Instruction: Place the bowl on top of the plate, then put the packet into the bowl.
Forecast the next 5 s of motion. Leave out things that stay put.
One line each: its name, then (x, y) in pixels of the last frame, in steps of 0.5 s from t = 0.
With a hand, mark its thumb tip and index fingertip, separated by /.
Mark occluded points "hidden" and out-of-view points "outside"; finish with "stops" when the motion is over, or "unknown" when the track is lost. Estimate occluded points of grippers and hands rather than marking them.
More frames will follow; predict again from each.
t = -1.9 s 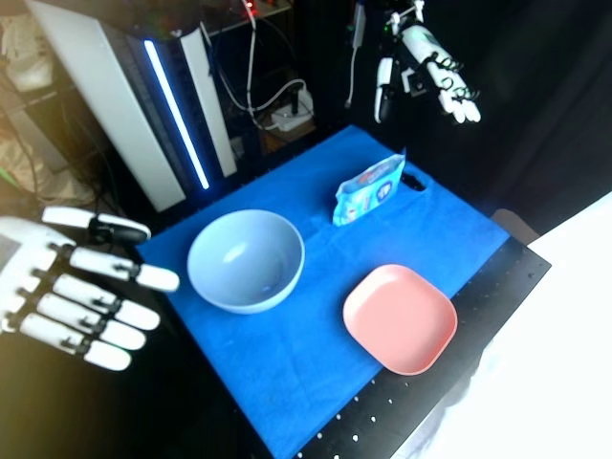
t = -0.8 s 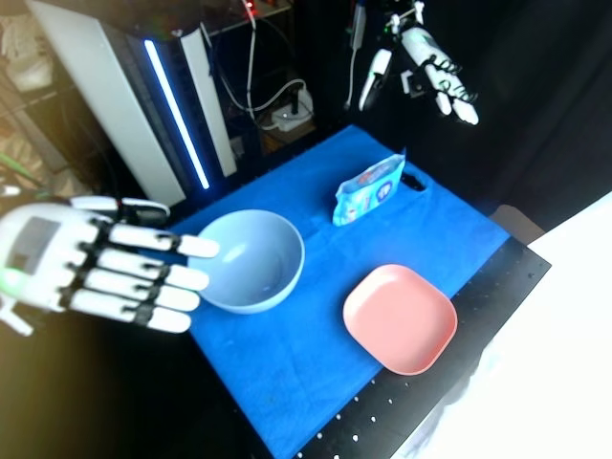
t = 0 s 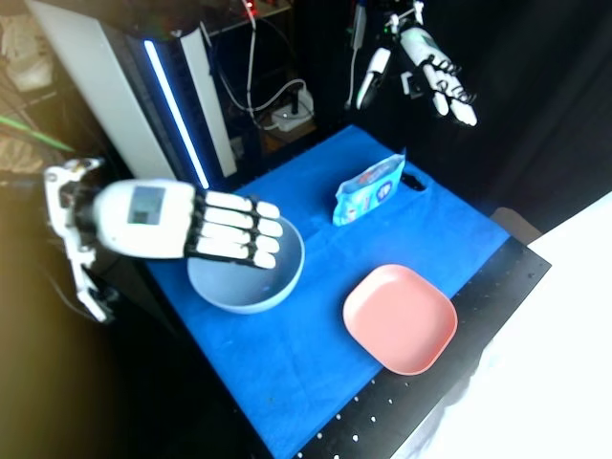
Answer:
light blue bowl: (246, 261) (246, 261) (244, 269) (247, 282) (258, 279) (278, 275) (359, 259) (415, 288) (421, 290) (430, 275) (421, 293)
pink square plate: (400, 319) (400, 319) (400, 319) (400, 319) (400, 319) (400, 319) (400, 319) (400, 319) (400, 319) (407, 309) (403, 311)
left robot hand: (199, 225)/(277, 212) (196, 251)/(258, 252) (206, 251)/(253, 254) (212, 251)/(256, 255) (229, 234)/(276, 234) (253, 222)/(301, 226) (330, 212)/(368, 215) (378, 237)/(413, 244) (382, 243)/(413, 246) (382, 240)/(447, 238) (382, 243)/(454, 252)

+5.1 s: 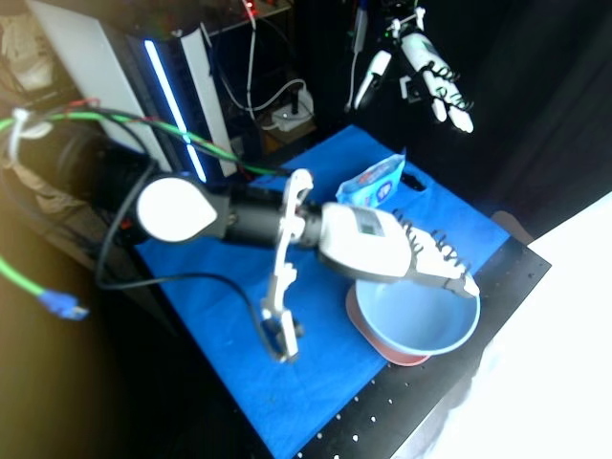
blue plastic packet: (369, 189) (369, 189) (369, 189) (369, 189) (369, 189) (369, 189) (376, 186) (394, 175) (429, 153) (439, 201) (437, 253)
left robot hand: (382, 244)/(453, 256) (384, 245)/(447, 244) (354, 218)/(431, 212) (268, 199)/(358, 209) (218, 206)/(290, 223) (211, 194)/(277, 215) (210, 201)/(274, 224) (210, 207)/(272, 231) (211, 211)/(273, 235) (215, 212)/(277, 238) (219, 214)/(279, 244)
right robot hand: (357, 107)/(442, 120) (356, 109)/(441, 120) (356, 110)/(442, 120) (359, 111)/(446, 120) (350, 125)/(441, 148) (344, 166)/(404, 207) (371, 161)/(395, 202) (399, 148)/(406, 190) (429, 122)/(447, 168) (438, 160)/(456, 215) (432, 198)/(468, 255)

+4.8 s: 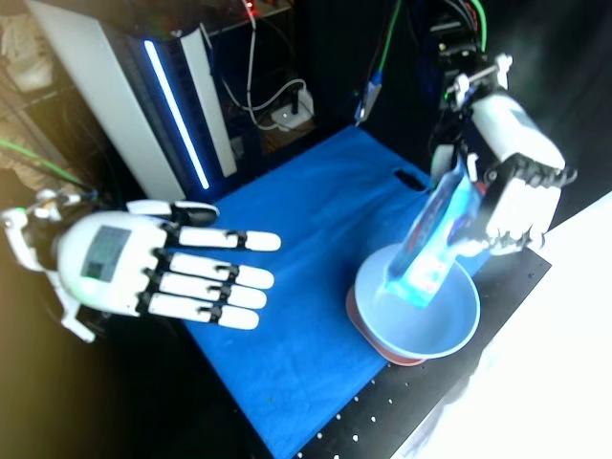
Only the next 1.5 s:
blue plastic packet: (436, 234) (438, 280) (439, 317) (439, 317)
right robot hand: (437, 189)/(453, 248) (424, 212)/(489, 267) (410, 217)/(519, 262) (395, 167)/(522, 180)

